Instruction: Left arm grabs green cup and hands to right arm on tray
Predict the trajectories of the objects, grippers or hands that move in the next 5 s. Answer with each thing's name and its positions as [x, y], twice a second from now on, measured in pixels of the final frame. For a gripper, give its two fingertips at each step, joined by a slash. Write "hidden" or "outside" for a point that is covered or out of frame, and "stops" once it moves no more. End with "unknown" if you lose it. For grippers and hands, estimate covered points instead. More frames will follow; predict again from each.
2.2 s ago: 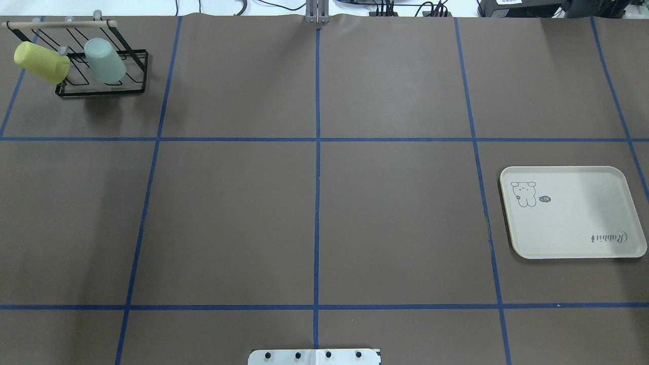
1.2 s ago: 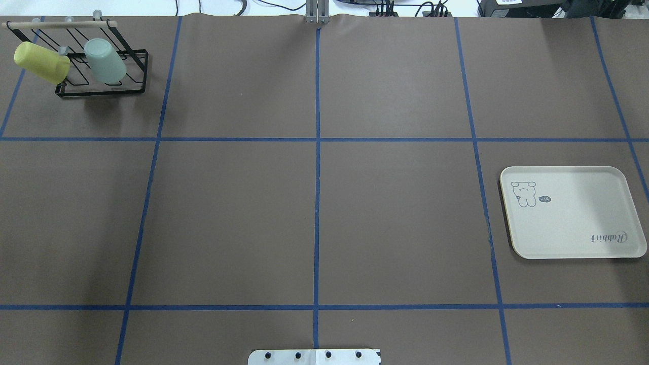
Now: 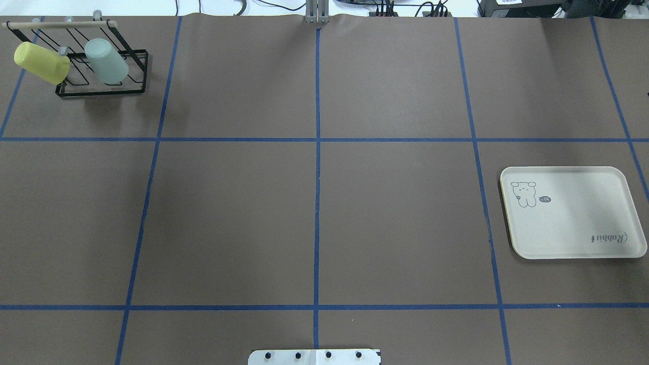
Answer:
pale green cup: [105, 61] [105, 61] [105, 61] [105, 61] [105, 61] [105, 60] [99, 56] [85, 45] [76, 36] [79, 33] [123, 39]
robot's left gripper: outside [29, 20]/[65, 33] [69, 33]/[107, 42] [80, 38]/[118, 48] [85, 43]/[123, 54] [91, 48]/[118, 56] [89, 40]/[115, 49] [73, 25]/[101, 35] [52, 13]/[84, 24] [57, 12]/[91, 19] [104, 20]/[133, 16]
robot's right gripper: outside [639, 97]/outside [638, 97]/outside [638, 97]/outside [637, 98]/outside [637, 98]/outside [635, 98]/outside [635, 98]/outside [633, 95]/outside [579, 83]/[614, 76] [514, 76]/[543, 80]

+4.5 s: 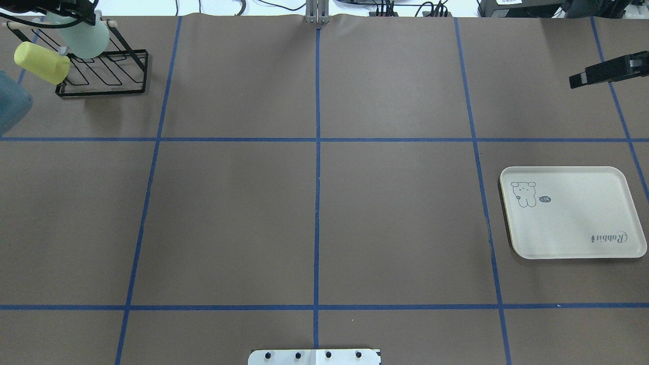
pale green cup: [79, 32] [128, 39] [176, 46] [226, 58] [265, 82] [284, 101] [296, 118] [302, 125] [303, 130] [303, 132] [313, 126]
robot's left gripper: [59, 12]/[93, 18] [111, 21]/[139, 17] [168, 41]/[191, 24] [207, 55]/[223, 28] [245, 80]/[261, 50] [262, 101]/[279, 71] [275, 116]/[292, 86] [281, 124]/[298, 93] [283, 129]/[302, 99] [283, 129]/[302, 99] [278, 131]/[302, 91]
robot's right gripper: [571, 83]/[606, 77] [509, 76]/[537, 81] [464, 78]/[479, 90] [423, 95]/[416, 109] [368, 108]/[349, 125] [356, 102]/[333, 121] [353, 98]/[330, 119] [346, 93]/[323, 115] [336, 96]/[318, 115] [325, 103]/[316, 114] [321, 106]/[318, 109]

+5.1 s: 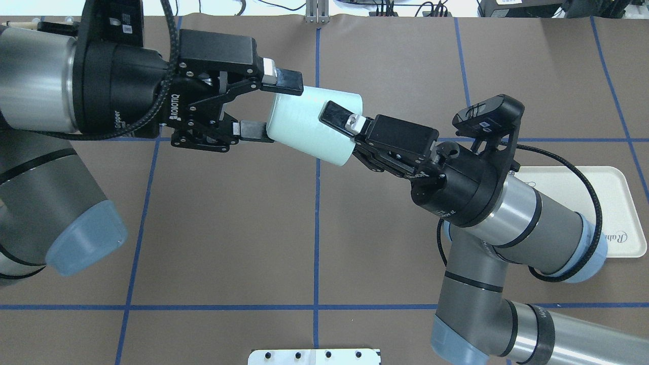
pale green cup: [315, 124] [323, 120] [340, 105] [358, 94] [416, 99] [491, 110] [566, 120] [616, 130] [626, 142] [610, 162] [596, 179]
robot's left gripper: [276, 132]/[302, 89] [276, 129]/[301, 87] [274, 126]/[299, 84] [268, 125]/[295, 93] [229, 131]/[259, 116] [139, 114]/[177, 113] [6, 98]/[48, 114] outside outside outside outside
robot's right gripper: [321, 107]/[319, 109] [326, 106]/[326, 107] [344, 89]/[344, 90] [346, 79]/[347, 80] [395, 74]/[396, 75] [470, 98]/[471, 98] [540, 123]/[542, 122] [596, 136]/[598, 136] [605, 148]/[606, 147] [594, 163]/[596, 163] [572, 183]/[574, 183]

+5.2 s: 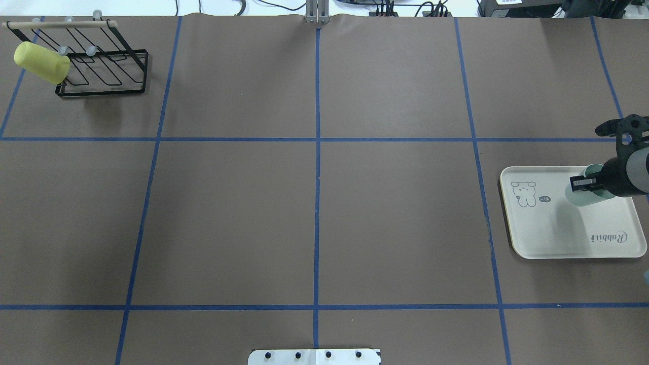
robot's right gripper: [573, 188]/[574, 188] [563, 192]/[574, 191] [563, 180]/[602, 174] [641, 150]/outside outside outside outside stops

